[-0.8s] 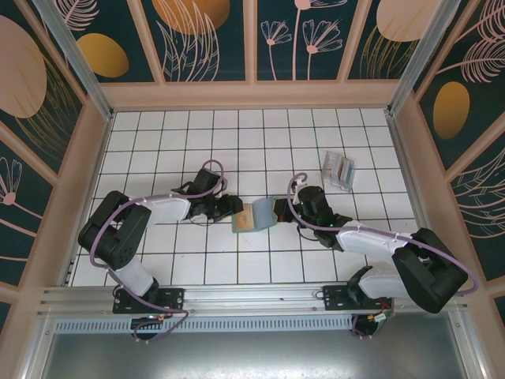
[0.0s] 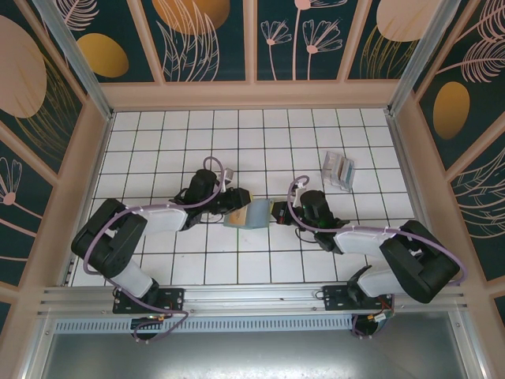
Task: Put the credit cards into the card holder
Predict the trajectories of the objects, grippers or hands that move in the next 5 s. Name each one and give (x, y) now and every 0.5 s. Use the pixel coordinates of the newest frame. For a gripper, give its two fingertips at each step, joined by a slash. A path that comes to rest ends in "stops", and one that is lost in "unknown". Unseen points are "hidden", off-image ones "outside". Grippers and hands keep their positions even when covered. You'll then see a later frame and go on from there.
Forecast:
green card holder: (247, 213) (248, 213) (252, 213) (255, 212) (257, 210) (261, 211) stops
robot's left gripper: (247, 200)/(252, 198) (222, 204)/(233, 200) (229, 211)/(240, 207) (241, 199)/(249, 196) (251, 206)/(258, 204) (258, 207)/(265, 205) stops
robot's right gripper: (272, 206)/(272, 206) (274, 205)/(274, 205) (274, 205)/(274, 205) (272, 207)/(272, 207) (269, 202)/(269, 202) (278, 208)/(281, 208) (284, 202)/(291, 205) (278, 209)/(282, 210) (273, 205)/(279, 206) (274, 208)/(276, 208) (274, 206)/(274, 206)

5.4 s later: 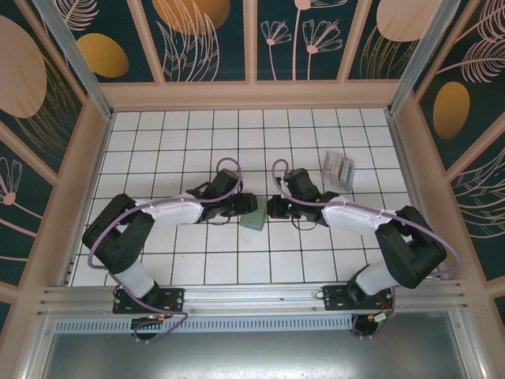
robot's left gripper: (242, 207)/(254, 204) (236, 209)/(245, 207) (244, 212)/(249, 211) (244, 212)/(249, 211) (244, 213)/(249, 211) (244, 213)/(249, 211) (244, 212)/(249, 210) (224, 187)/(233, 184) (148, 179)/(179, 170) (133, 183)/(163, 176) (137, 175)/(165, 170)
robot's right gripper: (268, 209)/(268, 209) (261, 211)/(261, 211) (258, 209)/(258, 209) (258, 210)/(258, 210) (257, 212)/(257, 212) (256, 209)/(256, 210) (254, 208)/(258, 208) (269, 178)/(282, 177) (308, 172)/(339, 169) (338, 179)/(367, 183) (346, 177)/(374, 182)

